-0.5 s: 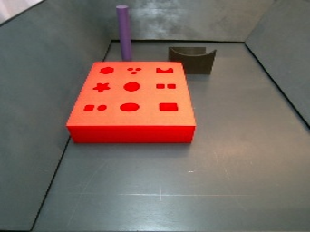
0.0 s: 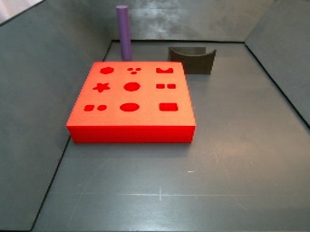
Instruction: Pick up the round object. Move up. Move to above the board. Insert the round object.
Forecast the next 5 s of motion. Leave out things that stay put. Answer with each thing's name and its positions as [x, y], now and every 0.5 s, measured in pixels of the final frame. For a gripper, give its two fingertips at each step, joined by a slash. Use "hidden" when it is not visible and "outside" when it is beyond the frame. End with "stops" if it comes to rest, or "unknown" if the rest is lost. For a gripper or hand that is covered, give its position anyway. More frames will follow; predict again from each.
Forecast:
purple cylinder: [124, 34] [123, 34] [122, 34] [120, 34] [121, 23] [122, 12] [123, 1] [123, 1] [127, 0] [138, 0] [146, 0]
gripper: outside [134, 17]/[106, 16] [127, 23]/[115, 23] [127, 23]/[114, 23] [129, 21]/[116, 21] [127, 4]/[113, 4] outside outside outside outside outside

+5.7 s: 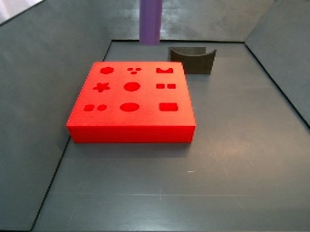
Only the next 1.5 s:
purple cylinder: [152, 0] [143, 21] [136, 37] [130, 50]
gripper: outside [157, 3]/[133, 0] [149, 35]/[129, 32] [142, 41]/[123, 39]

